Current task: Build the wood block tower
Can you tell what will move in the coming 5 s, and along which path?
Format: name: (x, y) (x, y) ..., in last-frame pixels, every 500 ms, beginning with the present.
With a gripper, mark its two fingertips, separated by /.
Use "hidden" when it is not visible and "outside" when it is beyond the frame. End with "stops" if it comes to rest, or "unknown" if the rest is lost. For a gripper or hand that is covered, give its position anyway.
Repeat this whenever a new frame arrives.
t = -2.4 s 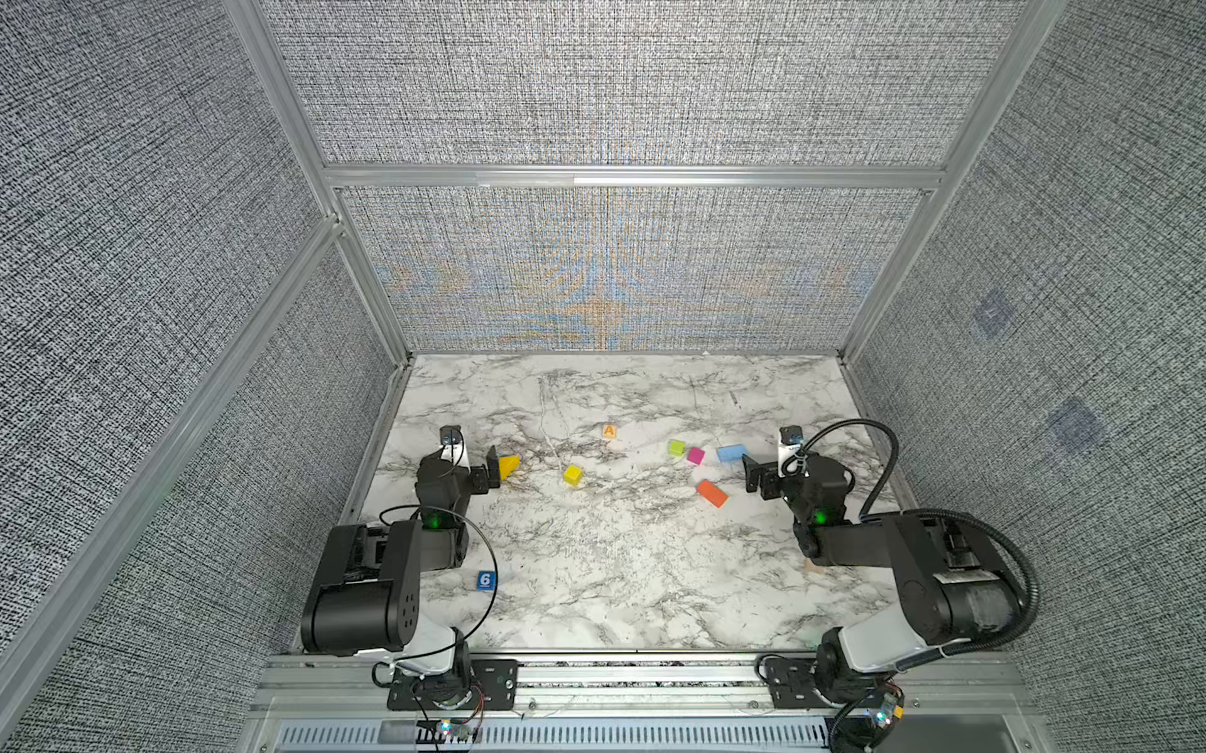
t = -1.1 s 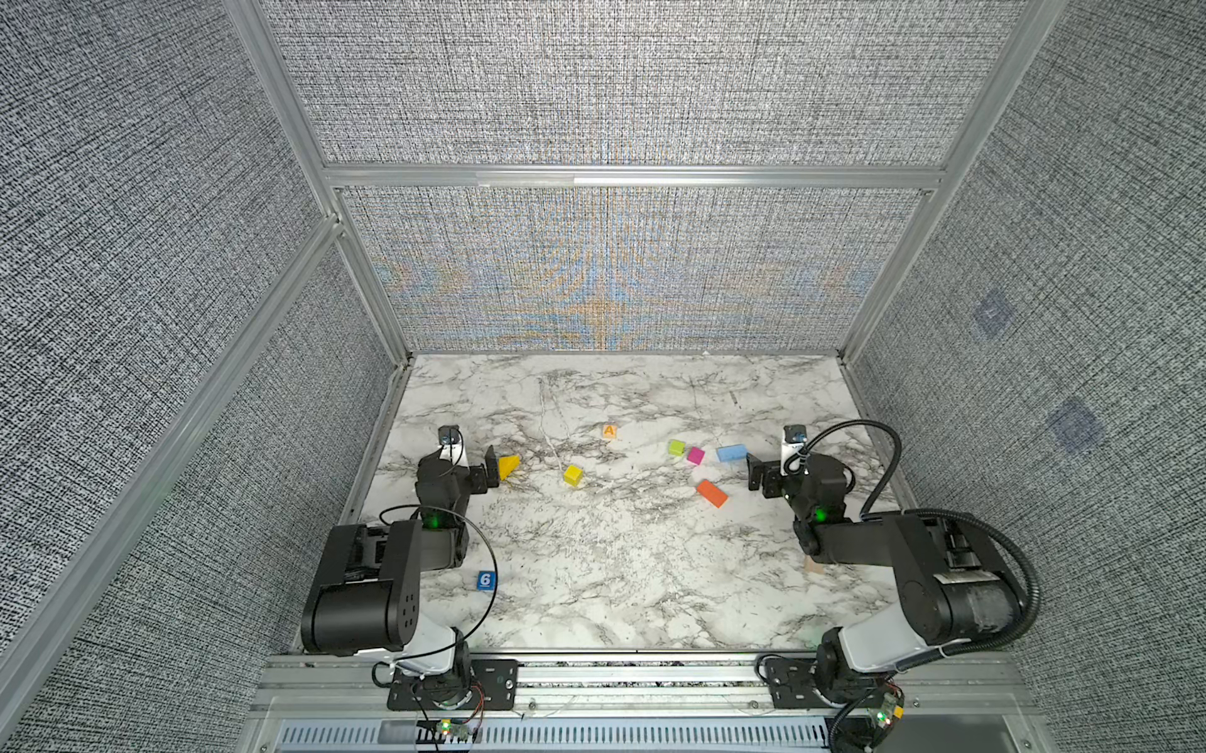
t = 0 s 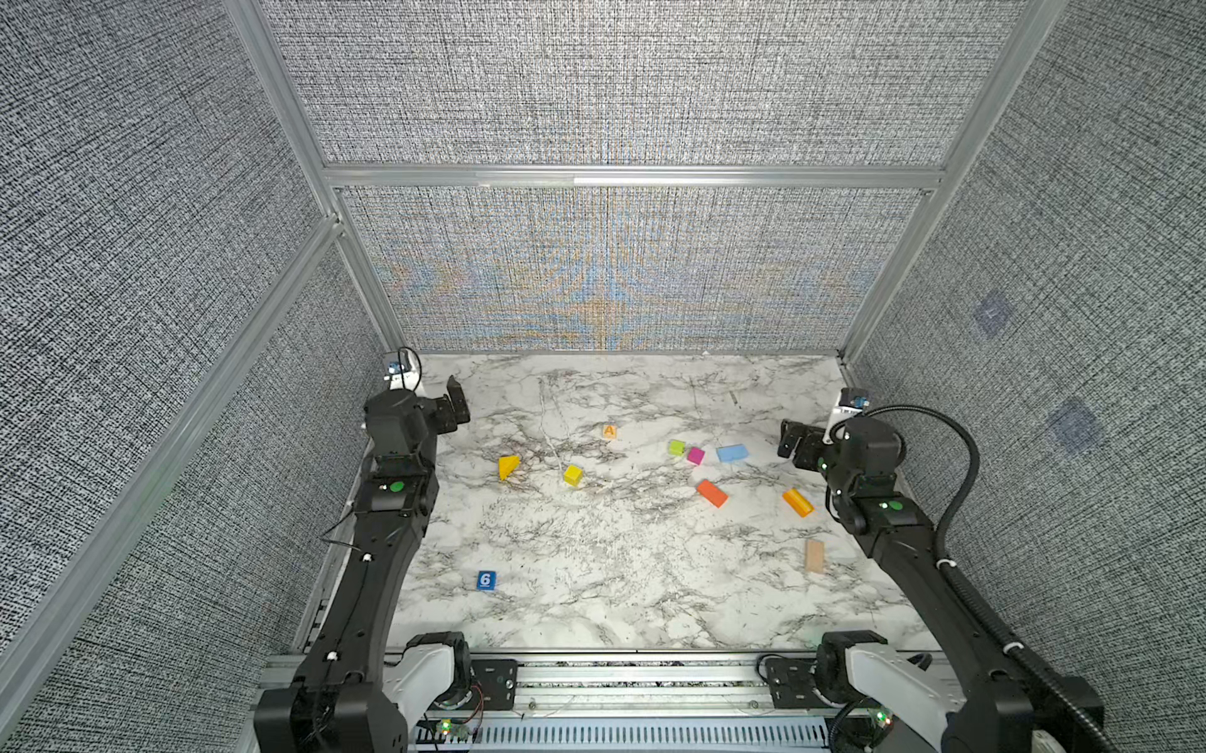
robot's left gripper: (394, 390)/(451, 379) (460, 410)/(512, 394) (477, 445)/(523, 423) (455, 466)/(493, 435) (443, 482)/(475, 447) (441, 485)/(471, 449) (445, 487)/(474, 451) (448, 485)/(476, 449) (486, 484)/(518, 455) (540, 482)/(579, 464) (534, 486)/(577, 472)
robot's right gripper: (784, 422)/(833, 432) (725, 419)/(761, 417) (674, 451)/(698, 443) (616, 462)/(637, 448) (582, 473)/(599, 455) (567, 478)/(583, 459) (567, 480)/(580, 466) (567, 475)/(574, 467) (591, 471)/(600, 464) (640, 476)/(651, 472) (652, 482)/(663, 479)

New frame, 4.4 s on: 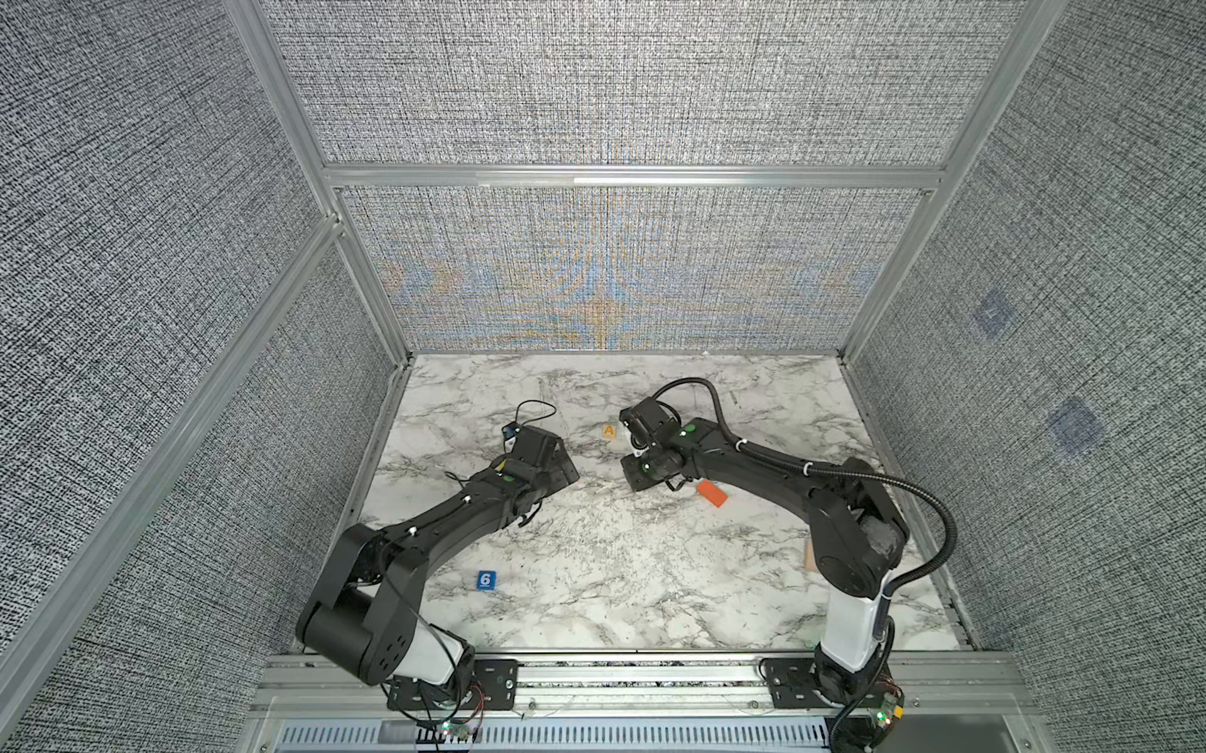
robot's left gripper: (530, 485)/(568, 465) (540, 483)/(582, 470) (527, 491)/(570, 478) (524, 490)/(569, 477) (540, 453)/(586, 442) (550, 443)/(595, 436) (548, 448)/(592, 442) (543, 451)/(586, 443) (542, 453)/(585, 445) stops
robot's right gripper: (631, 476)/(642, 471) (652, 482)/(663, 480) (651, 481)/(664, 479) (647, 478)/(672, 472) (656, 462)/(679, 453) (668, 450)/(691, 443) (666, 448)/(690, 447) (663, 446)/(683, 446) stops

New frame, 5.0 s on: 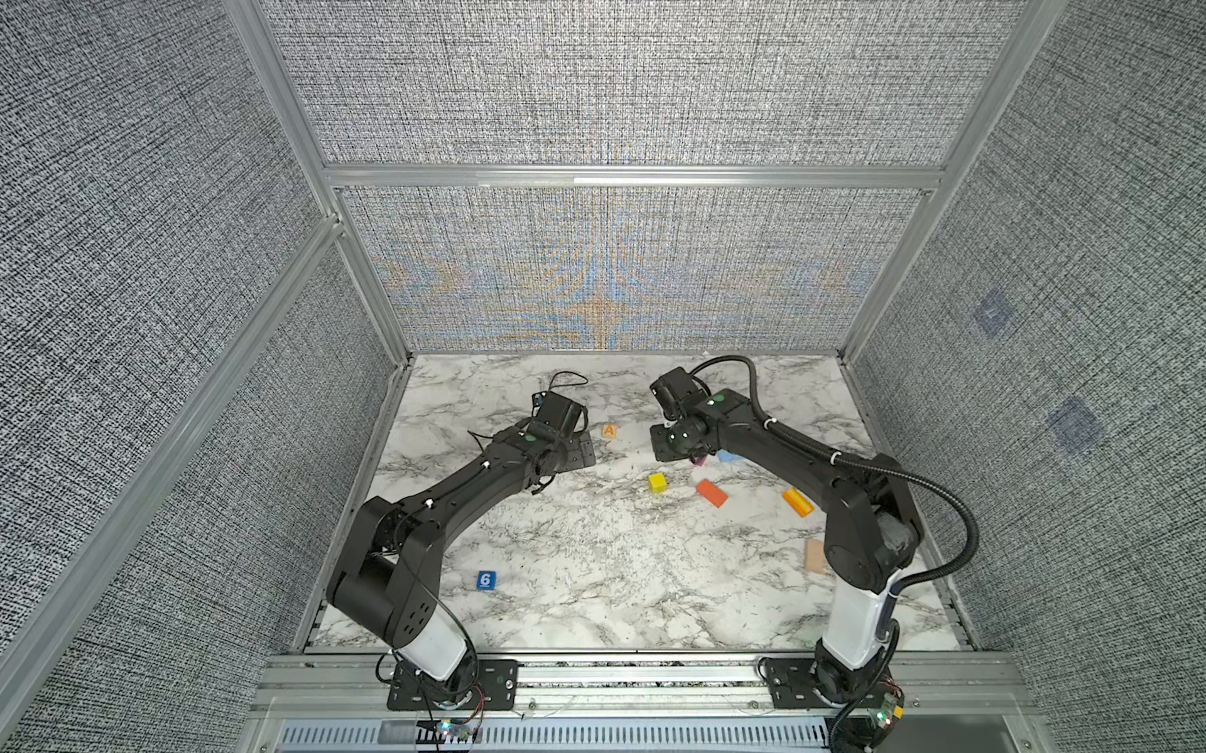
robot's left gripper: (539, 460)/(584, 449) (538, 471)/(584, 462) (539, 476)/(585, 468) (539, 480)/(585, 471) (542, 479)/(587, 471) (543, 478)/(588, 470) (542, 479)/(588, 471) (544, 460)/(589, 453) (557, 437)/(603, 438) (572, 423)/(613, 426) (587, 423)/(621, 426)
robot's right gripper: (661, 449)/(674, 447) (658, 473)/(671, 470) (651, 480)/(663, 476) (653, 477)/(666, 474) (653, 479)/(665, 476) (652, 479)/(665, 476) (649, 480)/(667, 475) (650, 475)/(677, 467) (675, 468)/(712, 461) (687, 473)/(727, 471) (687, 464)/(726, 464)

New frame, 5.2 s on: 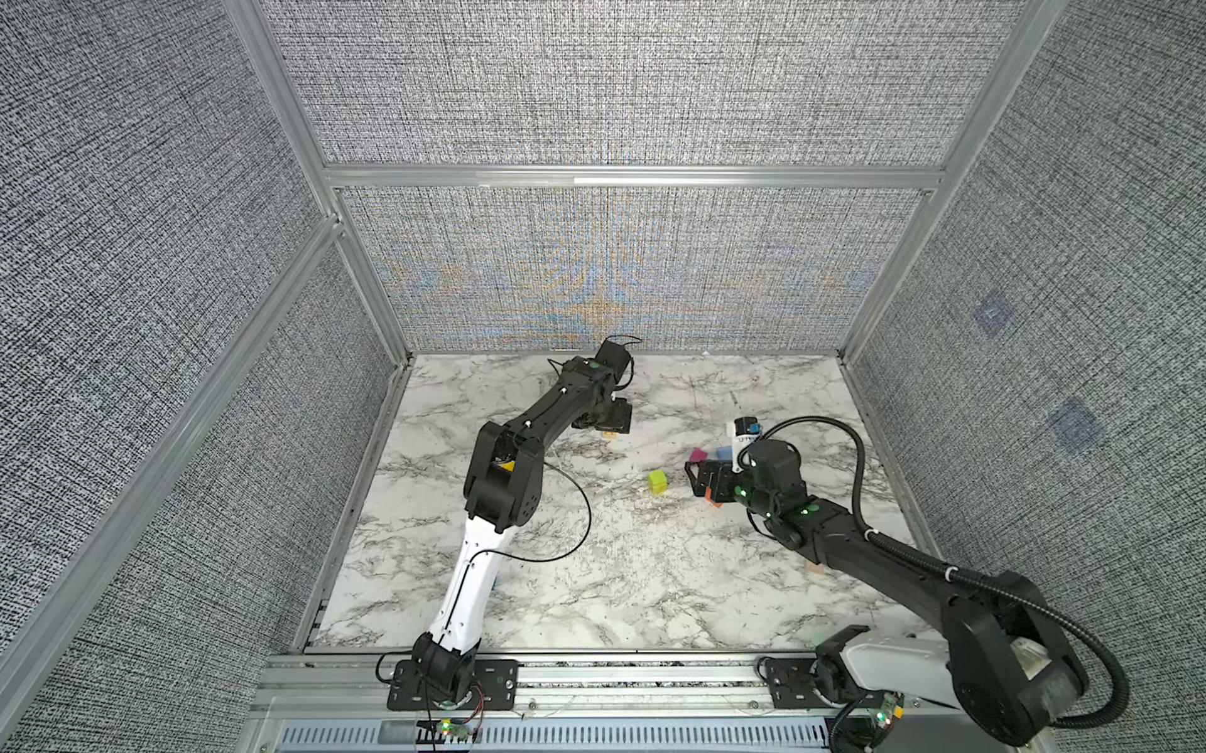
robot's left gripper: (589, 424)/(622, 427) (593, 427)/(622, 430) (598, 431)/(619, 433) (603, 432)/(615, 433) (603, 428)/(615, 429) (613, 428)/(626, 430) (633, 451)/(646, 453) (638, 460)/(651, 461) (639, 469)/(652, 471) (643, 469)/(655, 474) (658, 467)/(667, 475)
robot's right gripper: (687, 465)/(726, 465) (688, 463)/(727, 464) (687, 462)/(725, 463) (689, 463)/(727, 464) (695, 463)/(734, 466) (706, 462)/(744, 471) (718, 463)/(756, 477) (723, 464)/(760, 481) (722, 465)/(759, 482) (718, 468)/(756, 483) (728, 467)/(764, 485)

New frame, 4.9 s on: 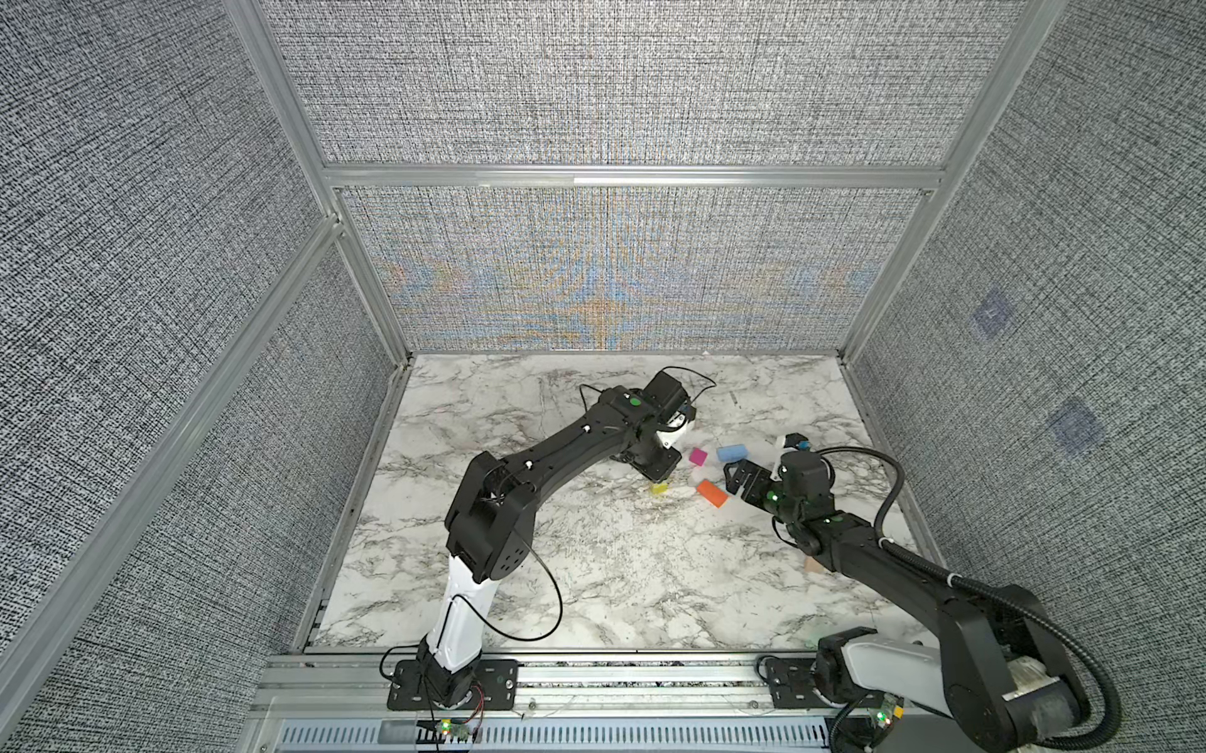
robot's left gripper: (656, 468)/(666, 476) (655, 466)/(664, 475) (653, 469)/(661, 478) (651, 471)/(660, 480) (647, 468)/(662, 484) (637, 447)/(669, 479) (605, 435)/(646, 463) (544, 461)/(595, 465) (539, 483)/(587, 482) (531, 494)/(578, 488) (533, 495)/(579, 490)
robot's right gripper: (726, 467)/(762, 484) (729, 467)/(762, 487) (727, 468)/(760, 488) (726, 469)/(758, 489) (726, 469)/(759, 489) (726, 457)/(759, 476) (714, 447)/(751, 460) (704, 437)/(742, 444) (691, 442)/(725, 445) (683, 450)/(714, 453) (681, 457)/(709, 460)

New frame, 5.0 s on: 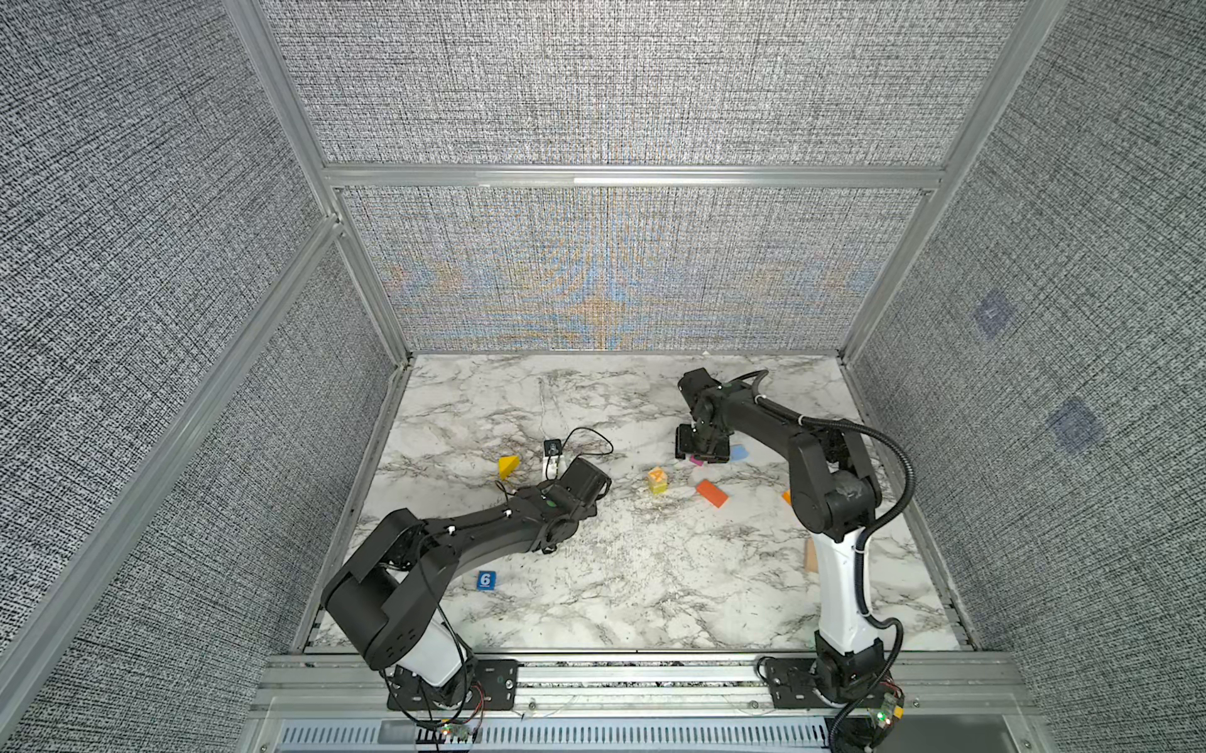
robot's right gripper: (681, 457)/(709, 460) (685, 457)/(704, 459) (690, 458)/(700, 459) (689, 454)/(700, 454) (671, 454)/(683, 452) (651, 471)/(662, 467) stops

